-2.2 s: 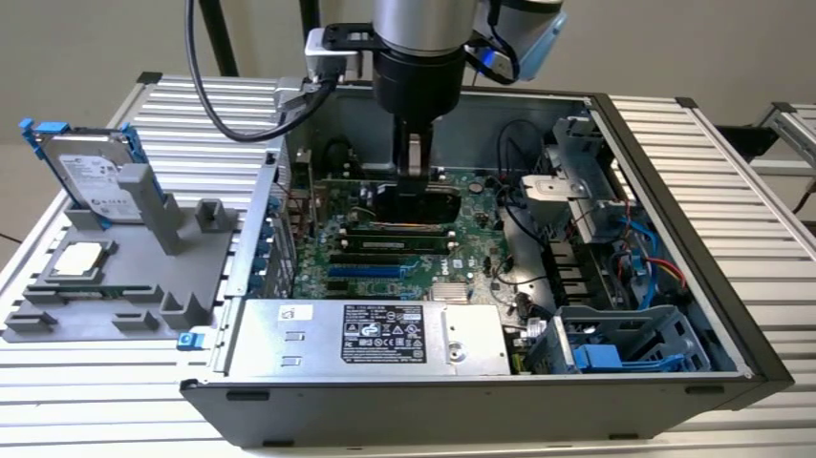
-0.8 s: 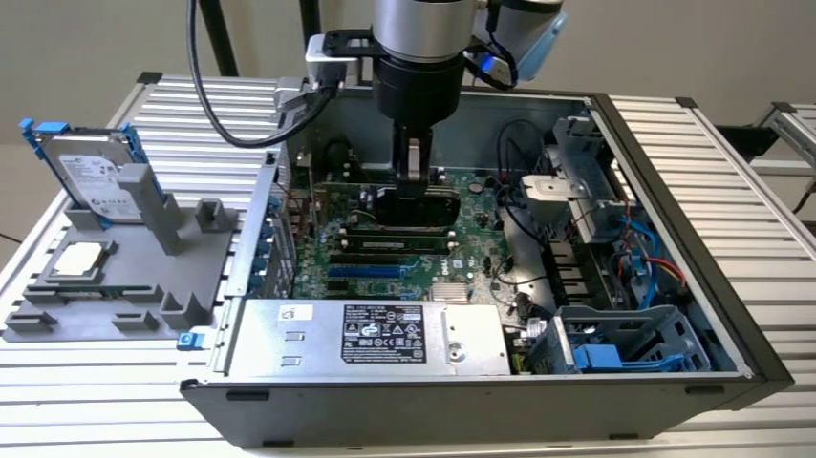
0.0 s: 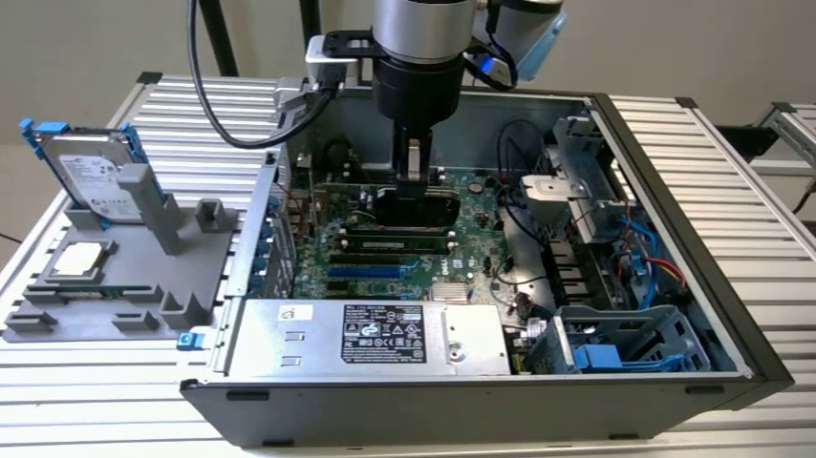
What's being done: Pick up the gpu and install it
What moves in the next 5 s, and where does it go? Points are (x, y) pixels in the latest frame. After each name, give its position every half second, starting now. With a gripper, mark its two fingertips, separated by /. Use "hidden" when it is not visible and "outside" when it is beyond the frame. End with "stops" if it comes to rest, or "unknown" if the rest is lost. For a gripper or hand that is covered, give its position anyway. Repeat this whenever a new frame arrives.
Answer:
graphics card with black cooler: (386, 205) (386, 206) (386, 207) (385, 208) (385, 210) (385, 211) (383, 214) (381, 218) (380, 222) (378, 226) (375, 229)
gripper: (404, 201)/(404, 201) (404, 201)/(404, 201) (404, 203)/(404, 203) (404, 205)/(404, 205) (404, 206)/(404, 206) (404, 208)/(404, 208) (402, 210)/(402, 210) (400, 213)/(400, 213) (398, 219)/(398, 219) (397, 224)/(397, 224) (395, 227)/(395, 227)

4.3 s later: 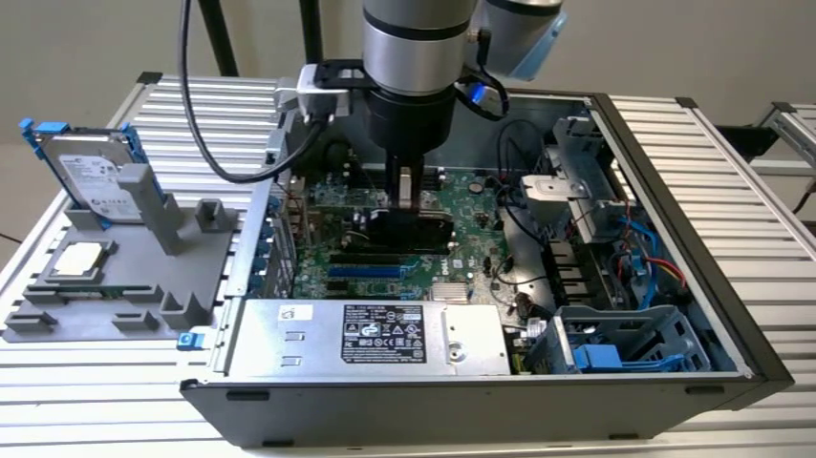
graphics card with black cooler: (379, 225) (376, 228) (374, 231) (371, 234) (368, 237) (366, 239) (366, 240) (366, 241) (364, 243) stops
gripper: (398, 222)/(398, 222) (396, 226)/(396, 226) (393, 228)/(393, 228) (390, 231)/(390, 231) (387, 234)/(387, 234) (386, 236)/(386, 236) (386, 237)/(386, 237) (386, 238)/(386, 238) (384, 239)/(384, 239) stops

